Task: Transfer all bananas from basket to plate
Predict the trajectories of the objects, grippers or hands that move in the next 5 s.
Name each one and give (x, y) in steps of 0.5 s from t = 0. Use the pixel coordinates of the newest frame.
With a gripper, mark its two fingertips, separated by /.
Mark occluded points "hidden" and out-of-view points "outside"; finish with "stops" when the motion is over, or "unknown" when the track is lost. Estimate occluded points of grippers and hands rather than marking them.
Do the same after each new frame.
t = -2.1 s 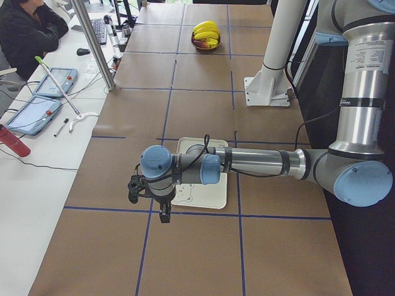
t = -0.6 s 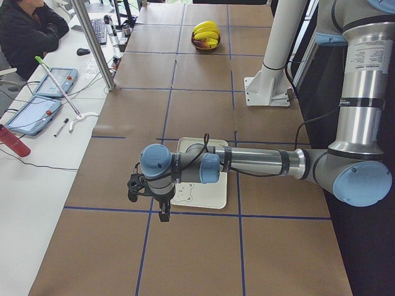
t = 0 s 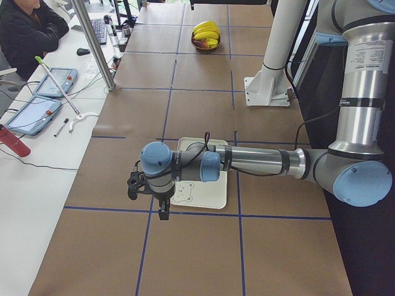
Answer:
bright yellow banana: (206, 25) (206, 25) (206, 25) (206, 25) (206, 22) (207, 19) (207, 15) (193, 15) (185, 22) (188, 42) (189, 47)
robot's left gripper: (167, 215)/(168, 192) (166, 211)/(168, 189) (165, 211)/(167, 188) (165, 211)/(167, 188) (165, 209)/(167, 186) (165, 209)/(167, 186) (165, 204)/(167, 181) (162, 195)/(164, 173) (156, 152)/(156, 133) (164, 113)/(158, 96) (174, 89)/(163, 76)
robot's right gripper: (193, 11)/(193, 8) (192, 19)/(192, 15) (197, 24)/(197, 20) (200, 28)/(199, 24) (201, 30)/(200, 27) (201, 27)/(200, 26) (202, 20)/(202, 19) (190, 14)/(191, 14) (173, 26)/(174, 26) (179, 44)/(180, 45) (180, 44)/(181, 46)

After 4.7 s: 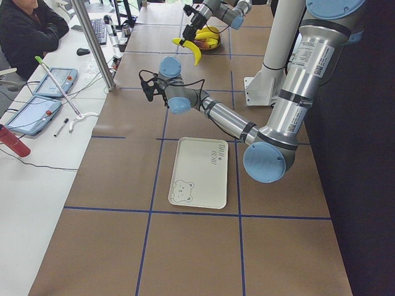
bright yellow banana: (189, 48) (188, 46) (187, 44) (186, 44) (187, 45) (188, 46) (188, 46) (183, 59) (178, 72) (181, 112) (187, 159)
robot's left gripper: (167, 105)/(159, 89) (178, 82)/(166, 70) (187, 69)/(173, 62) (196, 62)/(182, 55) (197, 61)/(184, 54) (198, 60)/(186, 54) (198, 57)/(191, 55) (190, 60)/(183, 57) (184, 84)/(177, 80) (194, 124)/(189, 118) (190, 169)/(189, 161)
robot's right gripper: (180, 45)/(182, 47) (178, 42)/(180, 44) (176, 40)/(178, 42) (176, 40)/(178, 42) (178, 42)/(180, 45) (179, 43)/(181, 45) (179, 41)/(183, 46) (183, 35)/(187, 41) (185, 27)/(189, 30) (181, 25)/(184, 23) (184, 28)/(184, 21)

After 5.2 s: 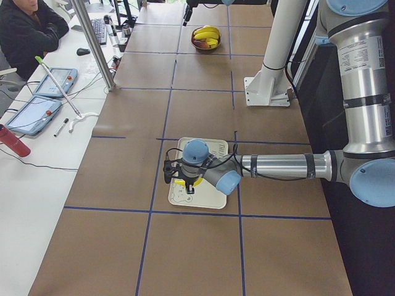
bright yellow banana: (189, 181) (196, 186) (202, 191) (208, 196) stops
robot's left gripper: (188, 188)/(188, 180) (188, 199)/(188, 190) (193, 196)/(192, 187) (191, 196)/(191, 180) (184, 184)/(184, 166) (174, 160)/(173, 143) (169, 137)/(167, 120) (168, 131)/(166, 114) (169, 129)/(167, 112) stops
robot's right gripper: (184, 26)/(185, 20) (184, 26)/(185, 19) (185, 26)/(185, 20) (185, 27)/(186, 20) (187, 27)/(187, 20) (190, 27)/(189, 20) (196, 28)/(194, 21) (193, 27)/(192, 22) (196, 29)/(196, 24) (201, 33)/(200, 29) (203, 34)/(202, 30)

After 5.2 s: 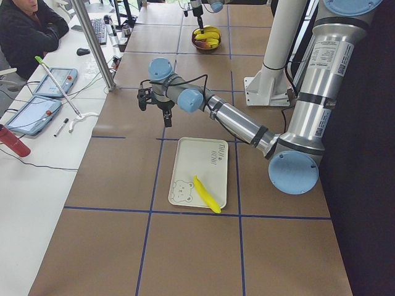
curved golden banana: (207, 30) (208, 30) (208, 29) (206, 23) (197, 21) (187, 30) (179, 38) (181, 40) (182, 42) stops
robot's left gripper: (169, 126)/(168, 109) (169, 125)/(168, 108) (170, 124)/(168, 107) (170, 123)/(169, 106) (172, 113)/(169, 98) (174, 101)/(168, 86) (179, 89)/(169, 76) (181, 78)/(169, 66) (185, 69)/(171, 62) (187, 68)/(171, 63) (192, 64)/(177, 60)
robot's right gripper: (203, 34)/(202, 30) (203, 34)/(203, 32) (202, 32)/(202, 30) (200, 24)/(199, 23) (188, 21)/(188, 21) (175, 21)/(176, 21) (170, 31)/(171, 32) (173, 32)/(175, 34) (175, 34)/(177, 36) (176, 35)/(178, 37) (178, 36)/(179, 37)

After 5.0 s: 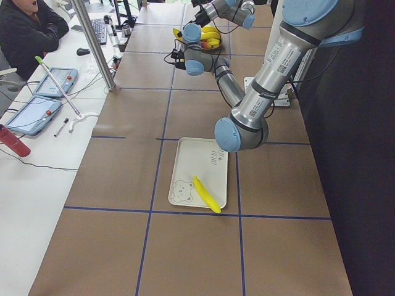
curved golden banana: (183, 45) (184, 45) (184, 45) (185, 45) (185, 45) (184, 45) hidden hidden hidden (188, 155) (192, 163)
robot's left gripper: (192, 65)/(176, 61) (196, 61)/(181, 57) (197, 59)/(182, 55) (194, 58)/(184, 56) (191, 58)/(185, 56) (185, 60)/(178, 58) (181, 80)/(175, 77) (186, 103)/(181, 98) (188, 136)/(184, 131) (189, 165)/(187, 160) (190, 174)/(188, 169)
robot's right gripper: (178, 36)/(179, 37) (179, 37)/(180, 38) (180, 38)/(181, 39) (180, 37)/(181, 38) (182, 35)/(183, 38) (185, 30)/(186, 33) (190, 27)/(190, 30) (187, 27)/(188, 26) (184, 24)/(186, 21) stops

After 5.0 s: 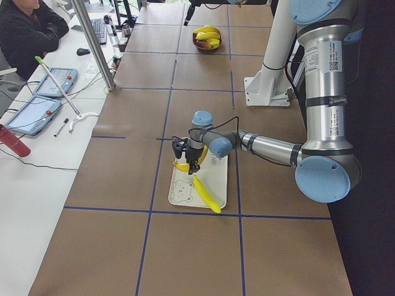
curved golden banana: (192, 162) (192, 168) (192, 173) (192, 177) (192, 181) stops
robot's left gripper: (190, 173)/(188, 168) (189, 181)/(187, 176) (188, 184)/(187, 179) (187, 189)/(186, 183) (186, 185)/(184, 173) (184, 164)/(183, 151) (182, 147)/(181, 135) (183, 144)/(181, 132) (183, 142)/(181, 129) (183, 139)/(181, 126) (184, 137)/(182, 125)
robot's right gripper: (185, 26)/(187, 21) (186, 27)/(187, 22) (186, 27)/(187, 22) (186, 27)/(188, 22) (186, 25)/(188, 21) (187, 23)/(188, 17) (191, 25)/(191, 18) (195, 35)/(195, 27) (200, 39)/(200, 32) (203, 41)/(203, 34) (206, 35)/(206, 31)

